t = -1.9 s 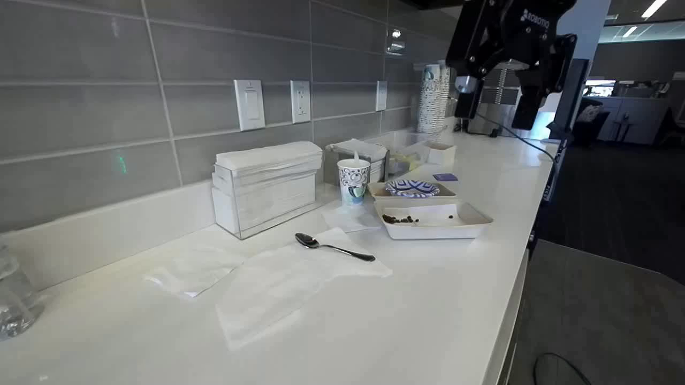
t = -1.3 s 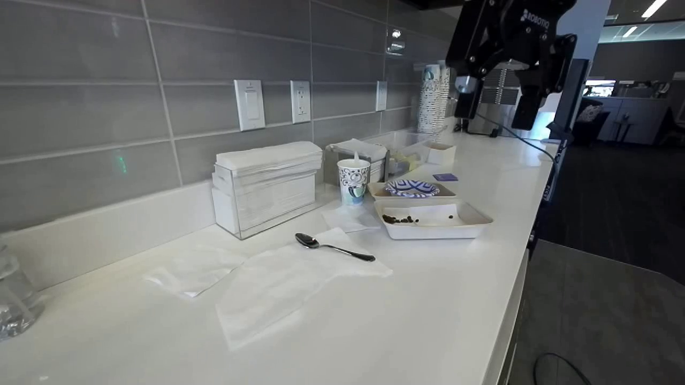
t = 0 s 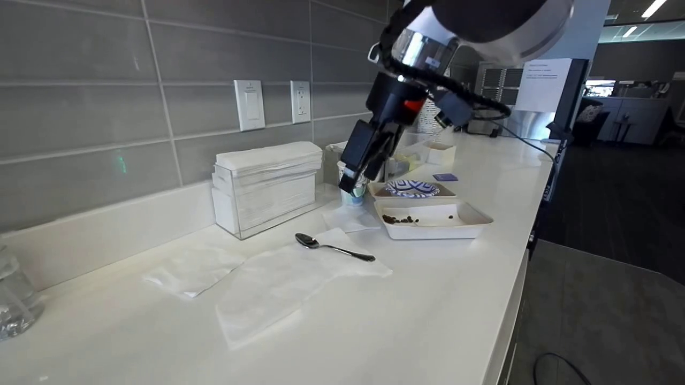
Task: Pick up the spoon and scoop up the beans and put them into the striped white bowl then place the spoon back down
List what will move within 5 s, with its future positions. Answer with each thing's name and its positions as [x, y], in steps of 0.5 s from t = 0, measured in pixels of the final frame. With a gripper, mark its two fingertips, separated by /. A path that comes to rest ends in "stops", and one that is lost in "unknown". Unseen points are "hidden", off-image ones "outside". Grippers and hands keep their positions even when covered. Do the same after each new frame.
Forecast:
gripper: [368, 178]/[347, 190] [341, 201]/[324, 219] [339, 210]/[321, 229] [339, 216]/[322, 236] [333, 229]/[313, 248] [328, 235]/[309, 253] [329, 237]/[312, 254] [327, 239]/[314, 253] [328, 240]/[316, 254] [328, 242]/[318, 254] [330, 242]/[322, 253]

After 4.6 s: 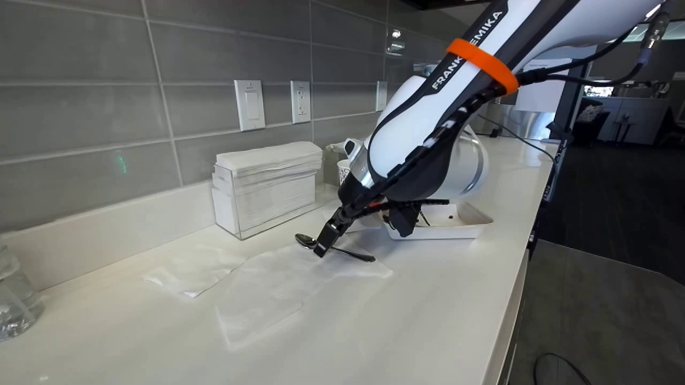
metal spoon: [334, 247] [334, 248] [333, 248] [333, 248] [338, 225] [383, 206] [405, 201] [427, 197] [447, 195] [448, 203] [449, 211]
gripper: [328, 242]/[318, 253] [331, 242]/[323, 253] [330, 245]/[323, 253] [327, 247]/[325, 250] [329, 223]/[327, 225] [377, 204]/[376, 206] [414, 195]/[413, 197] [419, 196]/[418, 198] [440, 194]/[439, 196] [446, 205]/[444, 207] [444, 211]/[442, 213]

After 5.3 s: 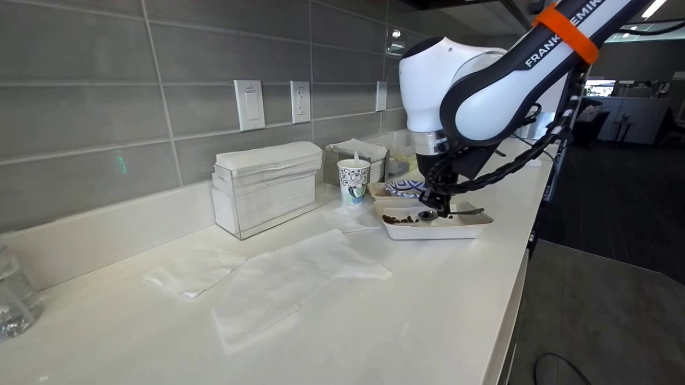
metal spoon: [449, 213] [442, 215] [435, 216] [430, 216] [424, 216] [419, 218] [409, 219] [398, 220] [392, 220] stops
white paper tray: [433, 220] [433, 220] [433, 220] [433, 220] [431, 220] [428, 221] [421, 222] [410, 223] [401, 224] stops
dark beans: [399, 219] [399, 220] [398, 220] [396, 220] [393, 220] [389, 220] [382, 219] [373, 219] [368, 218] stops
small white napkin: [351, 218] [351, 218] [351, 218] [351, 218] [351, 218] [349, 218] [344, 217] [336, 215] [329, 215] stops
gripper: [444, 212]/[443, 215] [437, 215]/[435, 217] [431, 215]/[430, 217] [424, 214]/[423, 216] [420, 215]/[418, 217] [413, 216]/[412, 218] [404, 218]/[402, 220] [392, 218]/[390, 220] [386, 218]/[384, 220] stops

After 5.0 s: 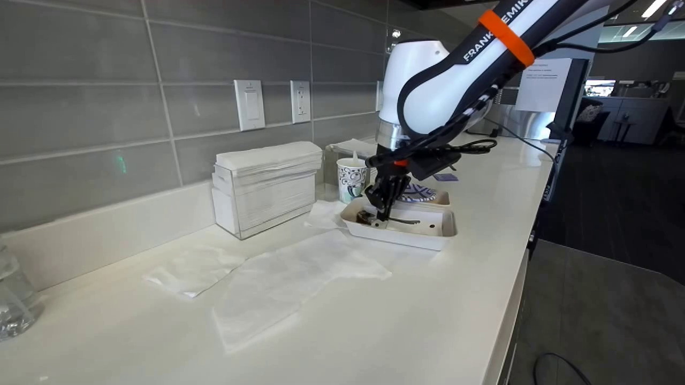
metal spoon: [390, 219] [403, 217] [404, 220] [402, 221] [397, 219] [393, 221] [386, 222] stops
gripper: [384, 217]/[382, 219] [397, 215]/[395, 216] [397, 220]/[395, 221] [396, 223]/[394, 224] [390, 219]/[388, 220] [388, 222]/[386, 223] [382, 225]/[380, 226] stops

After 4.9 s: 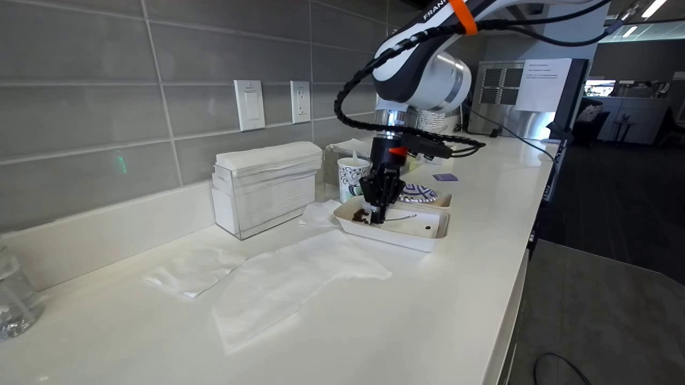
metal spoon: [384, 219] [384, 217] [383, 215] [381, 212] [381, 210] [379, 209] [378, 208] [376, 206] [377, 207] [380, 203] [391, 196]
dark beans: [361, 217] [361, 217] [361, 216] [361, 213] [362, 211] [362, 208] [362, 206] [363, 203] [363, 203] [366, 198] [376, 191]
gripper: [379, 222]/[377, 223] [379, 221]/[377, 221] [378, 218]/[376, 218] [378, 215]/[376, 215] [378, 213]/[376, 213] [377, 210]/[374, 210] [375, 208]/[372, 208] [375, 206]/[372, 207] [376, 207]/[373, 207] [377, 201]/[375, 202] [383, 195]/[381, 196]

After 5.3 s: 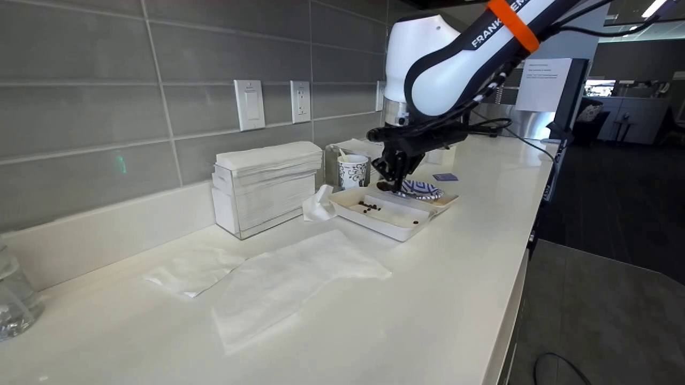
metal spoon: [400, 192] [423, 183] [430, 183] [428, 180] [428, 182] [424, 179] [422, 176] [414, 180] [393, 192] [357, 214] [333, 243]
dark beans: [384, 187] [408, 179] [415, 179] hidden hidden hidden hidden hidden hidden hidden hidden
gripper: [396, 190]/[393, 190] [421, 179]/[418, 180] [430, 181]/[428, 183] [431, 175]/[429, 177] [437, 169]/[436, 171] [436, 172]/[434, 175] [429, 172]/[427, 175] [411, 178]/[410, 180] [388, 192]/[386, 193] [352, 213]/[351, 215] [325, 241]/[324, 243]

